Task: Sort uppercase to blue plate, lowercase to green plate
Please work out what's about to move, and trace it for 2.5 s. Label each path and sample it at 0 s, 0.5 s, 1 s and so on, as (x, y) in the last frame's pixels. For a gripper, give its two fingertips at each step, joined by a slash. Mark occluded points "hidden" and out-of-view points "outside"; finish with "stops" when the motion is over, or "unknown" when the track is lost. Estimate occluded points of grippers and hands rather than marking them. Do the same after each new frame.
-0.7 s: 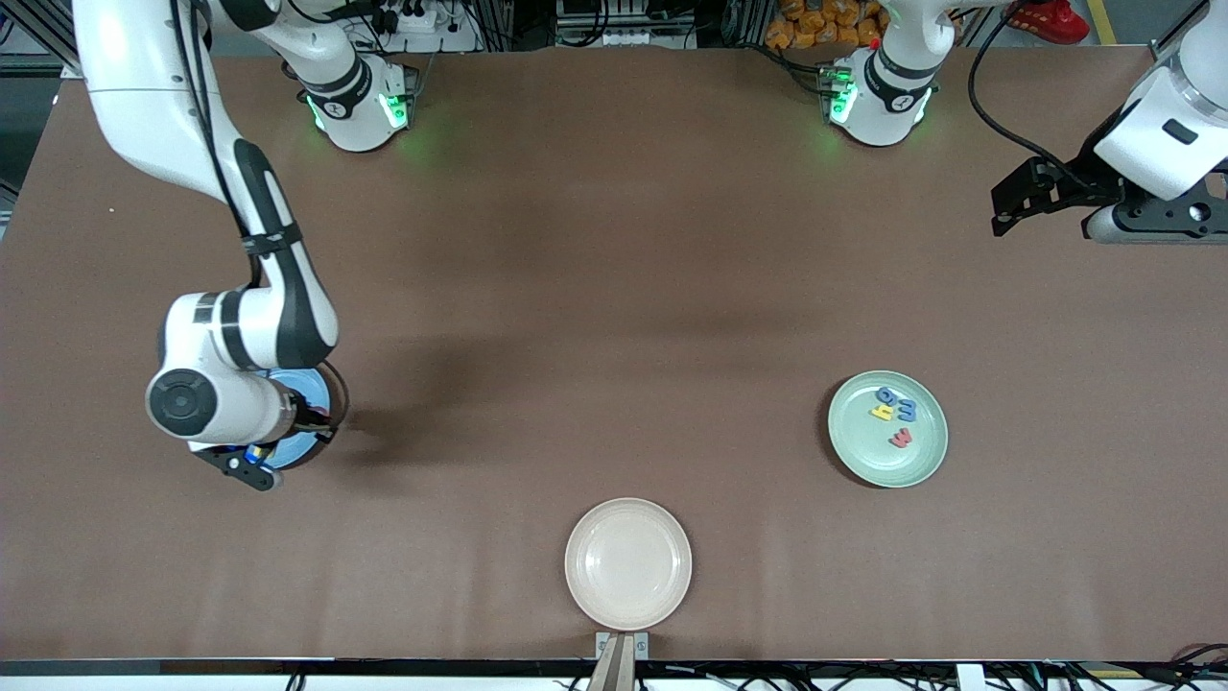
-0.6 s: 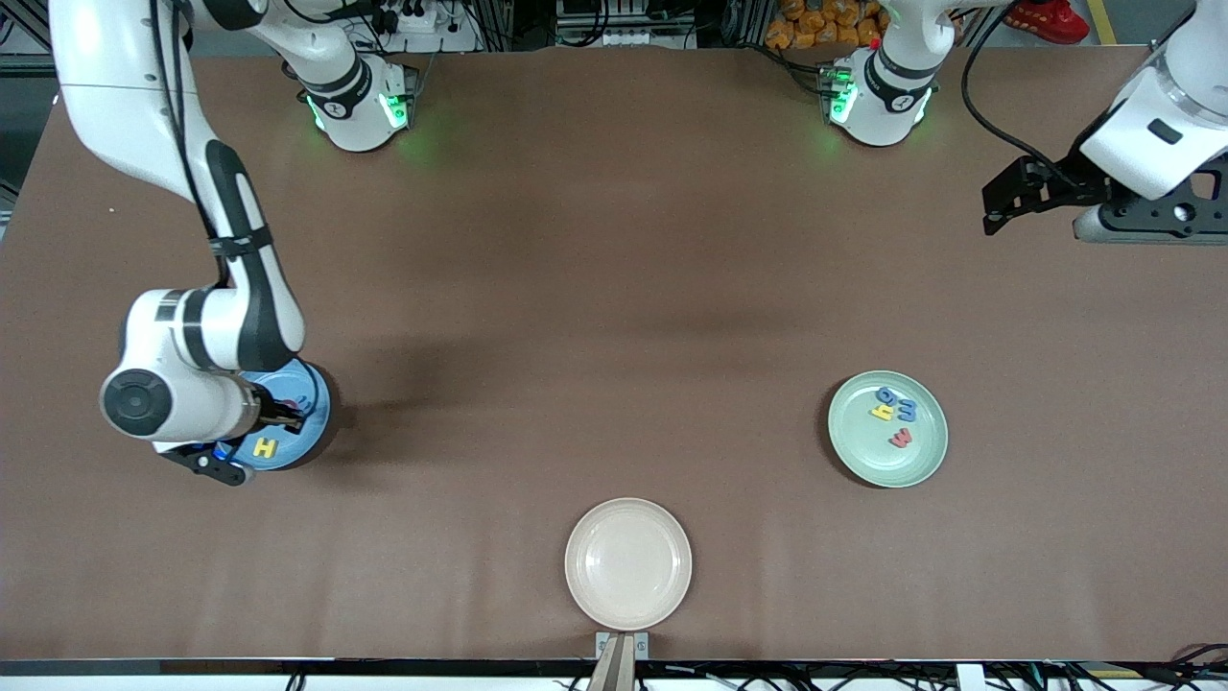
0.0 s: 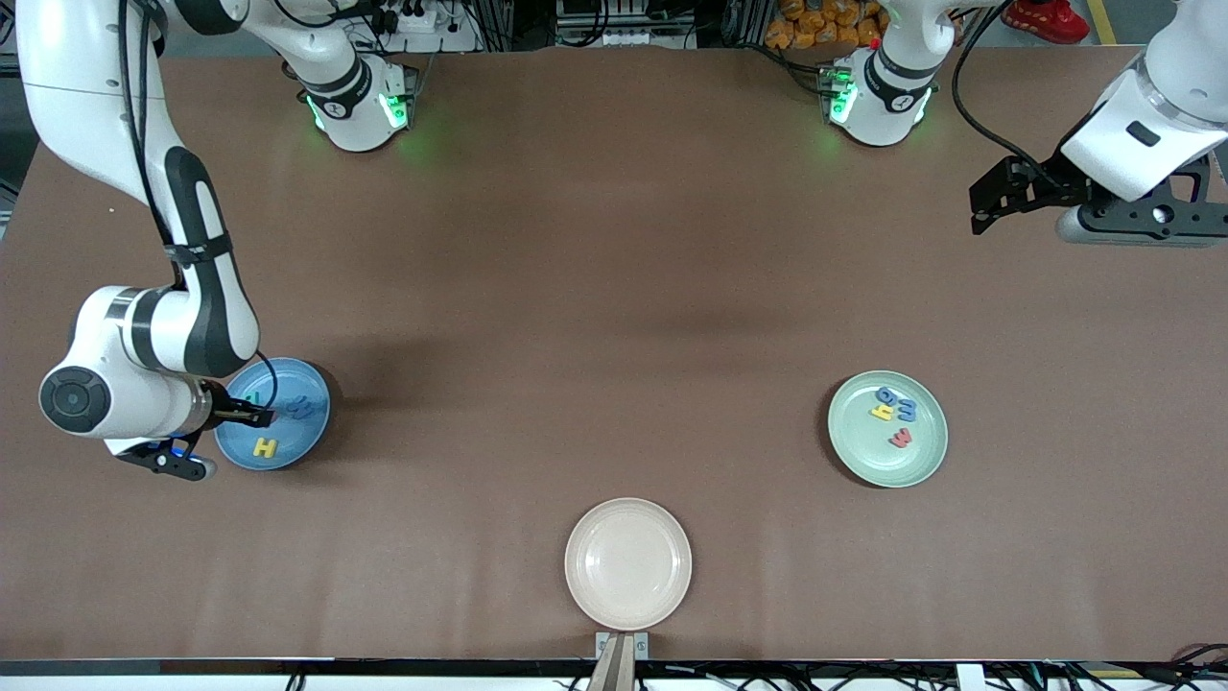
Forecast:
robot's left gripper: (976, 230)/(1058, 233) (983, 232)/(1065, 235) (987, 233)/(1069, 234) (1008, 234)/(1090, 234) (1011, 232)/(1094, 231) (1016, 232)/(1099, 231)
robot's right gripper: (228, 402)/(265, 413) (242, 379)/(296, 388) (213, 346)/(273, 348) (154, 311)/(225, 308) (84, 270)/(168, 264) (88, 262)/(172, 255)

